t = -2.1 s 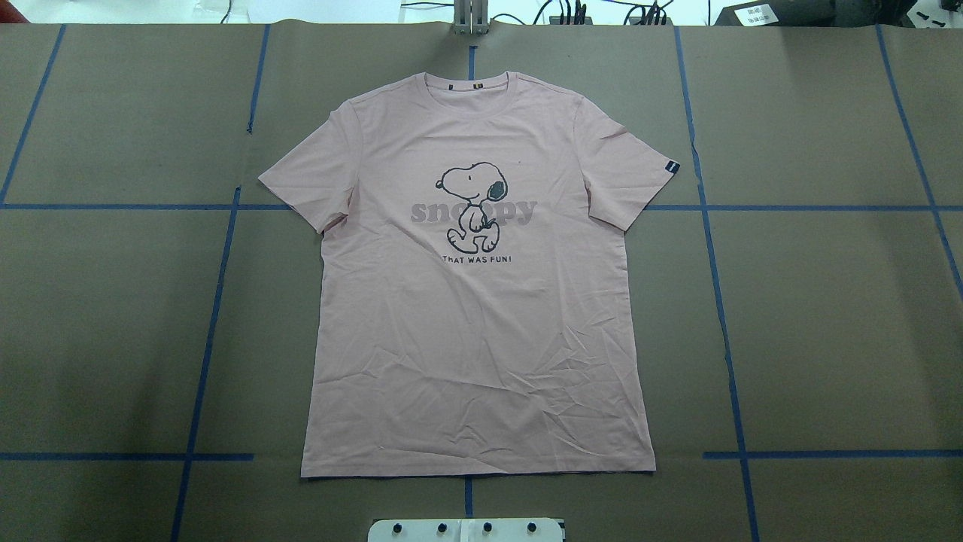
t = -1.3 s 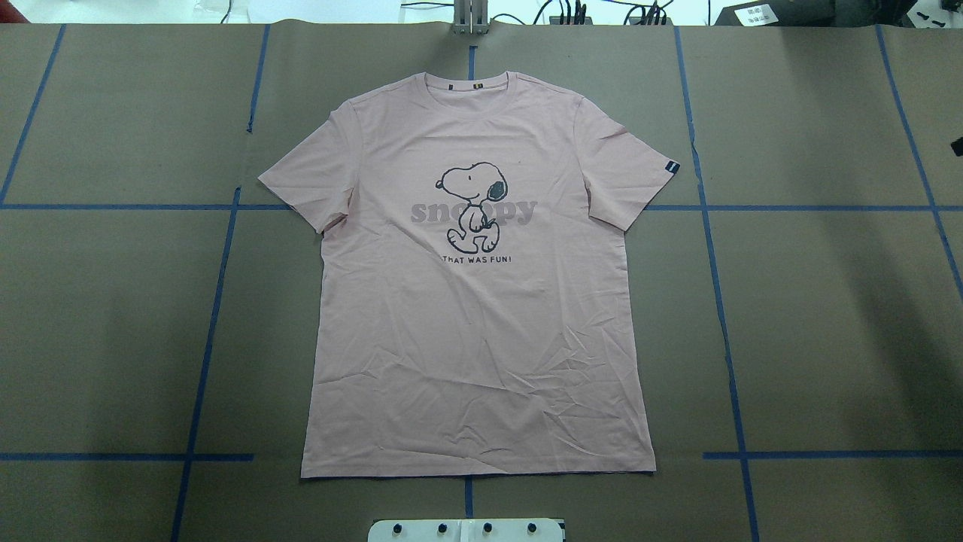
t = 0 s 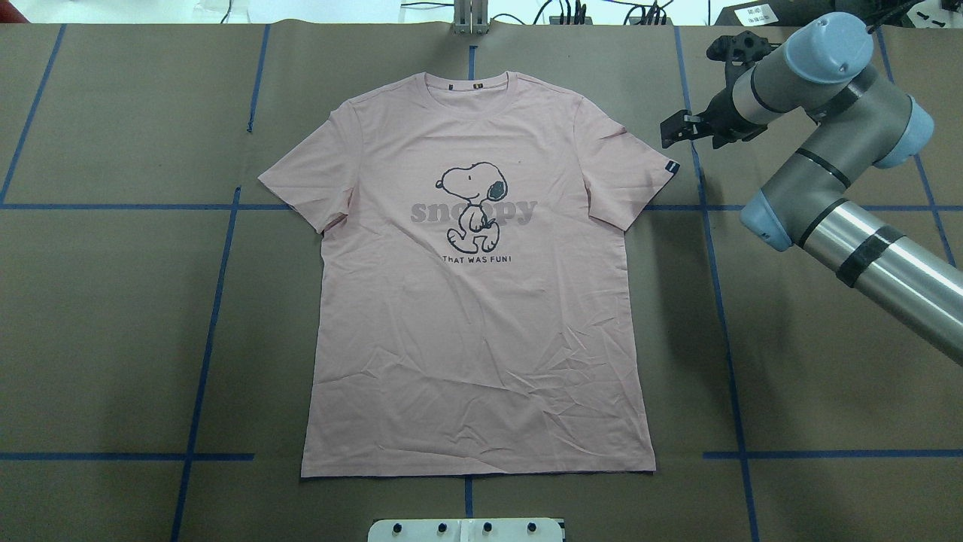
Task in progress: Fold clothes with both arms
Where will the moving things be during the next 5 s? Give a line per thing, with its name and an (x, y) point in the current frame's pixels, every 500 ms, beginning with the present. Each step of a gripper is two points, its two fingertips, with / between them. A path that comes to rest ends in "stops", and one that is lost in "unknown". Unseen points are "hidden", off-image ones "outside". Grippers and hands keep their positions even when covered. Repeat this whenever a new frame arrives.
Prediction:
robot's left gripper: outside outside outside outside outside outside outside outside outside/(54, 110) (150, 152)/(205, 151) (222, 171)/(274, 167)
robot's right gripper: (665, 144)/(712, 144) (648, 164)/(695, 162) (650, 167)/(690, 164) (658, 168)/(681, 166) (658, 160)/(659, 160) (593, 150)/(594, 150) (527, 144)/(528, 143) (505, 142)/(527, 139) (497, 140)/(549, 141) (563, 131)/(623, 131) (645, 127)/(707, 120)

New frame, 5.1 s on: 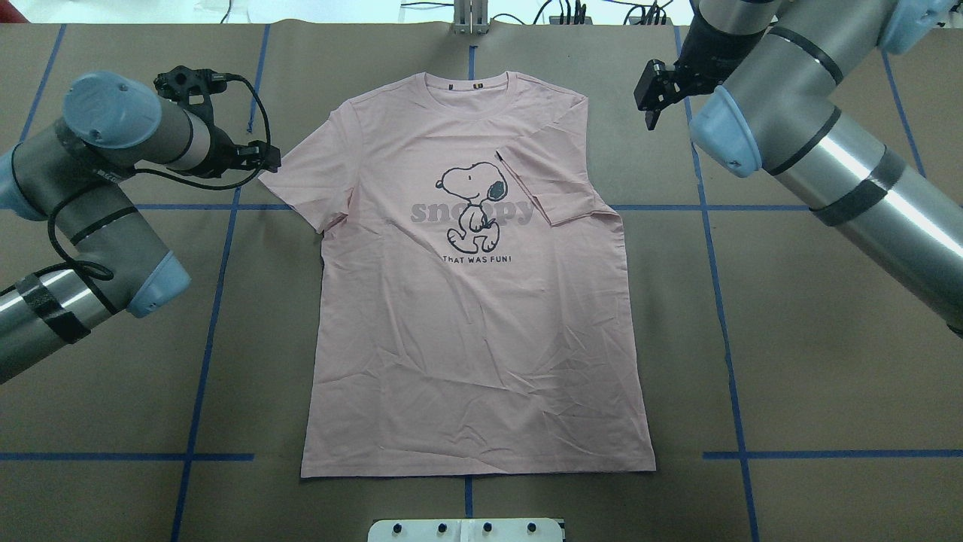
robot's left gripper: (223, 172)/(275, 168) (229, 174)/(277, 171) (238, 182)/(286, 179) (244, 184)/(289, 181) (258, 182)/(288, 180) (280, 178)/(281, 178) (332, 148)/(333, 148) (412, 135)/(412, 135) (425, 141)/(441, 136) (396, 153)/(447, 139) (324, 187)/(381, 183)
robot's right gripper: (649, 127)/(711, 121) (663, 132)/(723, 126) (663, 132)/(723, 127) (664, 132)/(723, 127) (663, 132)/(723, 127) (665, 132)/(725, 126) (667, 130)/(727, 125) (672, 134)/(732, 129) (675, 136)/(735, 131) (682, 146)/(742, 142) (670, 219)/(729, 223)

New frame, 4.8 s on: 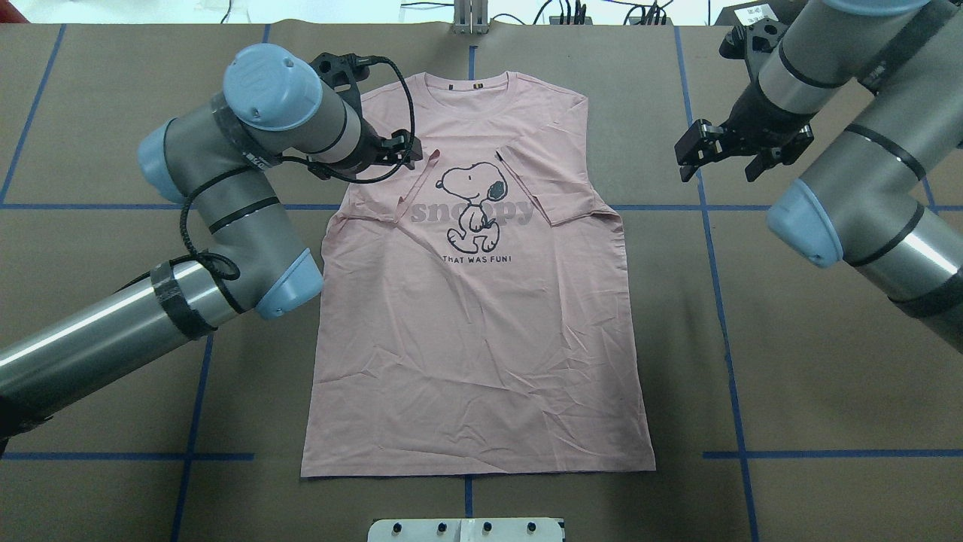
robot's left gripper: (358, 174)/(411, 164) (291, 201)/(350, 200) (270, 213)/(329, 212) (263, 217)/(322, 217) (264, 217)/(323, 216) (264, 216)/(324, 215) (264, 217)/(324, 216) (266, 226)/(325, 222) (283, 342)/(341, 320) (294, 445)/(349, 415) (288, 483)/(341, 452)
robot's right gripper: (683, 179)/(743, 178) (656, 291)/(715, 296) (615, 399)/(675, 407) (615, 437)/(673, 444) (616, 446)/(673, 453) (621, 454)/(670, 459) (639, 459)/(644, 459) (639, 456)/(640, 456) (640, 441)/(641, 441) (633, 438)/(634, 438) (629, 437)/(631, 437)

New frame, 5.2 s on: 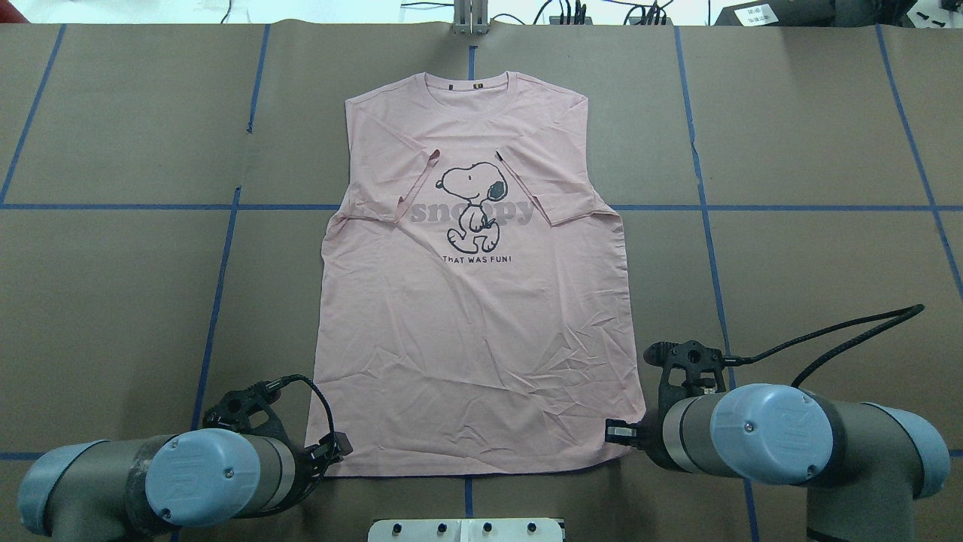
pink Snoopy T-shirt: (474, 285) (474, 285) (474, 285) (474, 285) (474, 285) (475, 304) (476, 339) (475, 326) (473, 286) (470, 254) (470, 242)
robot's left gripper: (288, 484)/(339, 454) (287, 482)/(336, 454) (293, 476)/(327, 456) (308, 464)/(308, 464) (310, 462)/(311, 461) (292, 467)/(293, 466) (268, 510)/(269, 510) (276, 481)/(277, 481) (288, 344)/(289, 344) (288, 214)/(289, 214) (300, 168)/(301, 168)
robot's right gripper: (629, 437)/(630, 437) (630, 435)/(631, 435) (632, 434)/(632, 434) (634, 433)/(635, 433) (637, 430)/(638, 430) (658, 449)/(659, 450) (676, 521)/(677, 521) (651, 442)/(652, 442) (628, 286)/(629, 286) (624, 192)/(625, 192) (608, 149)/(609, 149)

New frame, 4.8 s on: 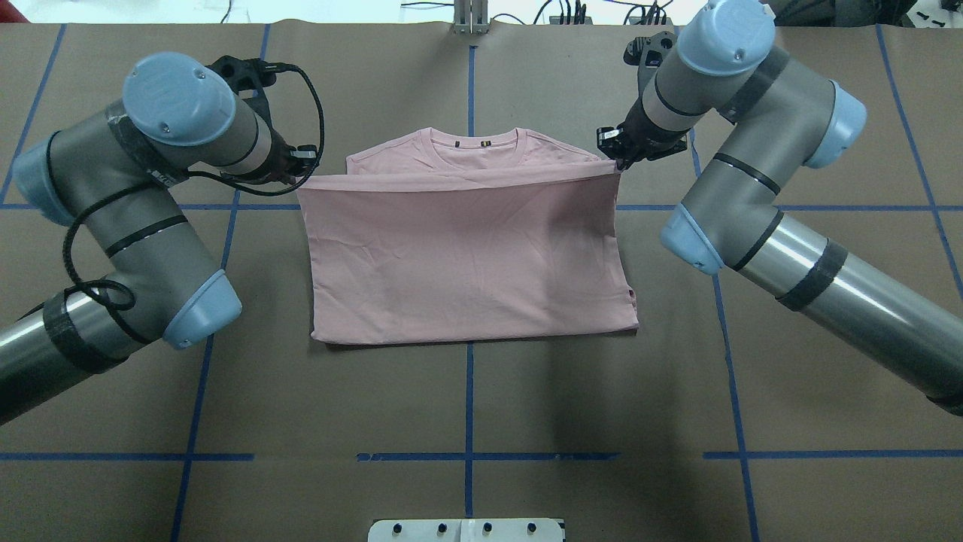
robot's left gripper: (291, 178)/(292, 178) (306, 164)/(307, 164) (316, 161)/(317, 161) (324, 157)/(325, 157) (328, 155)/(328, 155) (317, 155)/(348, 148) (313, 155)/(365, 143) (315, 155)/(369, 141) (315, 165)/(369, 149) stops
robot's right gripper: (620, 165)/(621, 165) (604, 143)/(605, 143) (607, 140)/(608, 140) (610, 137)/(611, 137) (606, 136)/(607, 136) (595, 140)/(623, 141) (597, 185)/(646, 192) (603, 244)/(653, 256) (600, 273)/(651, 283) (596, 286)/(648, 296) (611, 302)/(636, 306)

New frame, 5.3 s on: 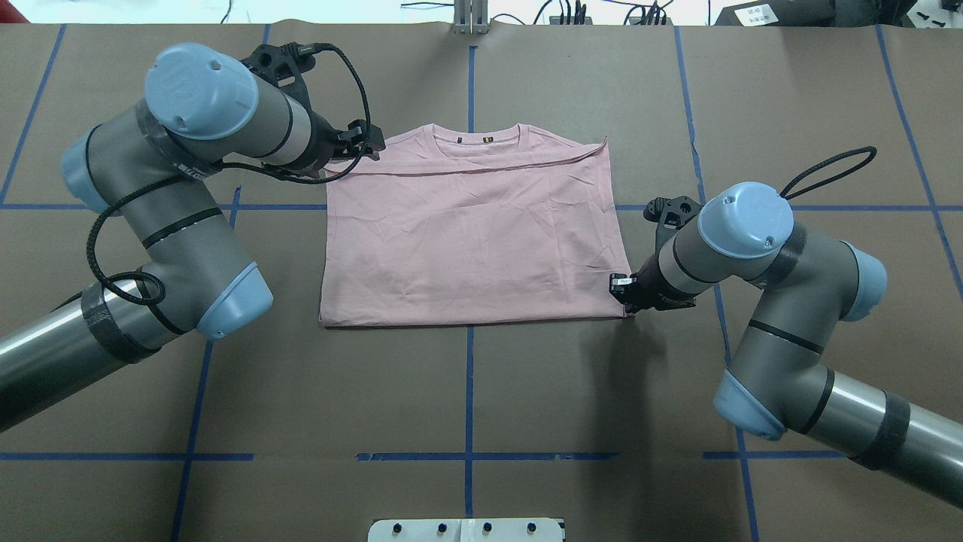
pink Snoopy T-shirt: (476, 232) (512, 278) (548, 323) (585, 369) stops
robot's left gripper: (320, 170)/(375, 154) (324, 171)/(380, 154) (332, 178)/(387, 161) (344, 196)/(399, 178) (377, 302)/(428, 273) (387, 404)/(436, 368) (388, 415)/(436, 379) (388, 408)/(433, 374) (389, 398)/(429, 367) (391, 393)/(427, 365) (411, 380)/(414, 378)
robot's right gripper: (630, 308)/(632, 309) (651, 352)/(652, 352) (698, 489)/(699, 489) outside (663, 475)/(723, 477) (665, 401)/(726, 410) (667, 389)/(728, 399) stops

